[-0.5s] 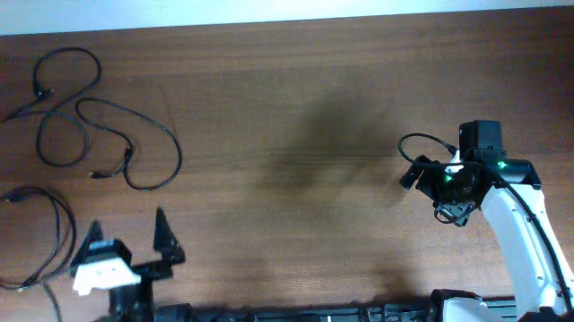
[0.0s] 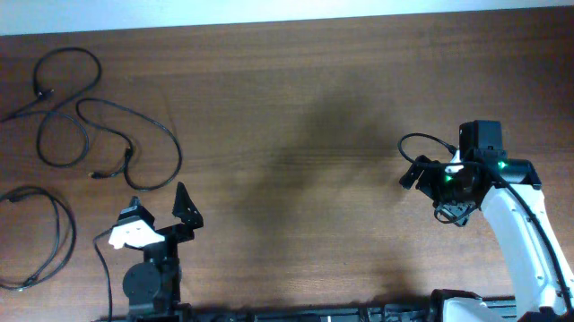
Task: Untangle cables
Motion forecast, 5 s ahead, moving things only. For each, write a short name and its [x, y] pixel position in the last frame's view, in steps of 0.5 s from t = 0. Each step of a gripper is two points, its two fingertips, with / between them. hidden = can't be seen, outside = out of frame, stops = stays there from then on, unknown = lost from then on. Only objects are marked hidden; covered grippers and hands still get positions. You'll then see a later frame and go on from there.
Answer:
robot's left gripper: [135, 197]/[177, 184] [135, 198]/[180, 186] [140, 195]/[188, 188] stops
robot's right gripper: [401, 181]/[436, 207] [401, 181]/[436, 207] [401, 181]/[436, 207] [401, 181]/[436, 207] [401, 182]/[435, 208] [394, 167]/[437, 181] [403, 164]/[446, 177] [437, 161]/[472, 171] [422, 173]/[464, 179] [418, 177]/[467, 175] [418, 176]/[467, 176]

